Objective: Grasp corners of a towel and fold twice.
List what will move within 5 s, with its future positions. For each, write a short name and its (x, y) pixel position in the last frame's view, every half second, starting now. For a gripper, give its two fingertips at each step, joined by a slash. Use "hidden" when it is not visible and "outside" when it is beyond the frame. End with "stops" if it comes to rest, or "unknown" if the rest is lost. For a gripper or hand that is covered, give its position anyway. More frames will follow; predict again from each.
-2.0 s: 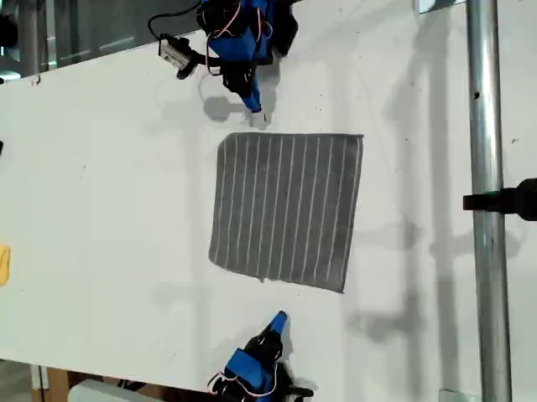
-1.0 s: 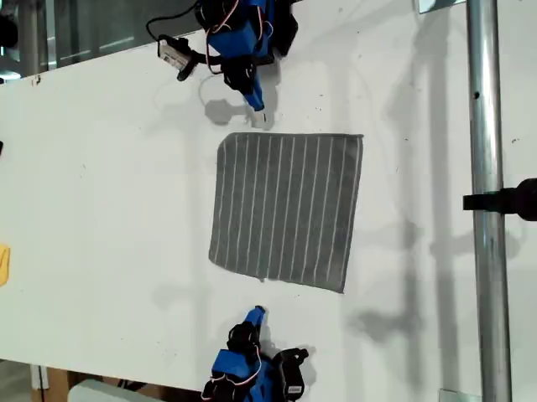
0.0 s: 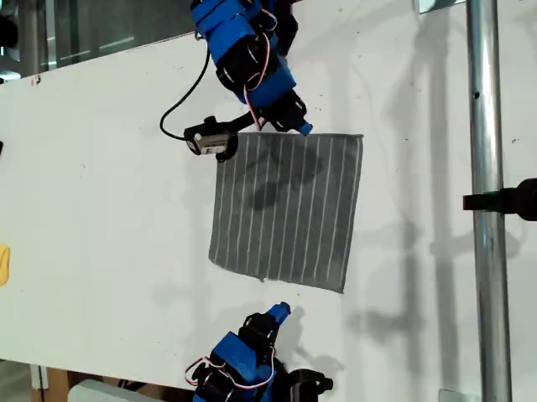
robot's left gripper: (286, 305)/(286, 305) (291, 303)/(291, 303) (294, 304)/(294, 304) (295, 304)/(295, 304) (295, 304)/(295, 304) (296, 296)/(296, 296) (305, 277)/(313, 267) (311, 274)/(329, 259) (320, 271)/(333, 257) (326, 269)/(327, 268) (318, 279)/(325, 270)
robot's right gripper: (305, 131)/(305, 131) (315, 130)/(294, 109) (322, 129)/(297, 106) (331, 137)/(309, 118) (332, 150)/(323, 141) (334, 155)/(333, 155) stops

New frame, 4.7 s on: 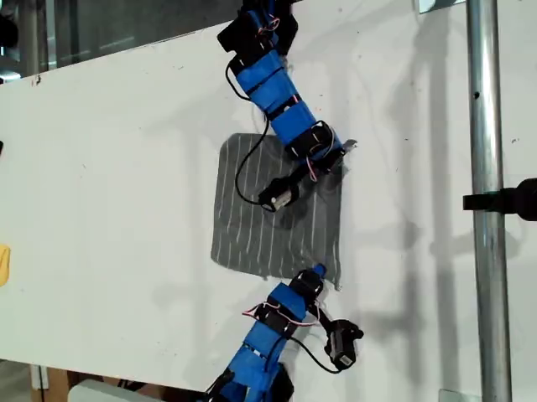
gray striped towel: (279, 209) (280, 212) (280, 212) (279, 210) (288, 214) (289, 214) (272, 208) (259, 206) (263, 206) stops
robot's left gripper: (325, 269)/(325, 269) (309, 291)/(325, 275) (323, 288)/(340, 272) (329, 284)/(337, 275) (328, 283)/(328, 282) (323, 300)/(324, 300) (261, 271)/(261, 271) (232, 268)/(232, 268) (265, 271)/(265, 271) (269, 275)/(271, 271) (262, 298)/(269, 282)
robot's right gripper: (331, 154)/(331, 153) (329, 155)/(329, 154) (329, 155)/(329, 154) (329, 155)/(329, 154) (332, 157)/(331, 157) (343, 160)/(343, 160) (268, 138)/(268, 137) (231, 144)/(231, 144) (273, 149)/(272, 149) (275, 144)/(274, 144) (263, 123)/(254, 98)

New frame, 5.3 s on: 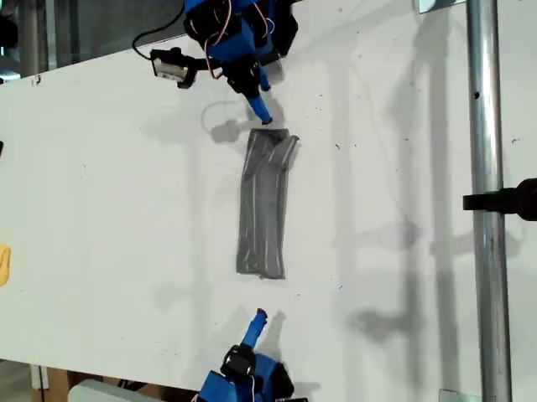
gray striped towel: (264, 203) (264, 203) (264, 203) (264, 201) (264, 162) (264, 154) (263, 172) (262, 193) stops
robot's left gripper: (262, 314)/(264, 310) (279, 312)/(279, 312) (280, 314)/(280, 314) (283, 317)/(283, 317) (284, 318)/(284, 317) (284, 317)/(284, 317) (284, 317)/(284, 317) (283, 317)/(283, 317) (279, 310)/(279, 310) stops
robot's right gripper: (264, 93)/(264, 66) (270, 93)/(275, 59) (268, 121)/(274, 88) (270, 143)/(273, 130) (252, 115)/(252, 114) (249, 128)/(249, 127) (252, 179)/(252, 178) (218, 212)/(218, 203) (231, 122)/(231, 122) (258, 106)/(259, 103) (260, 105)/(261, 100)

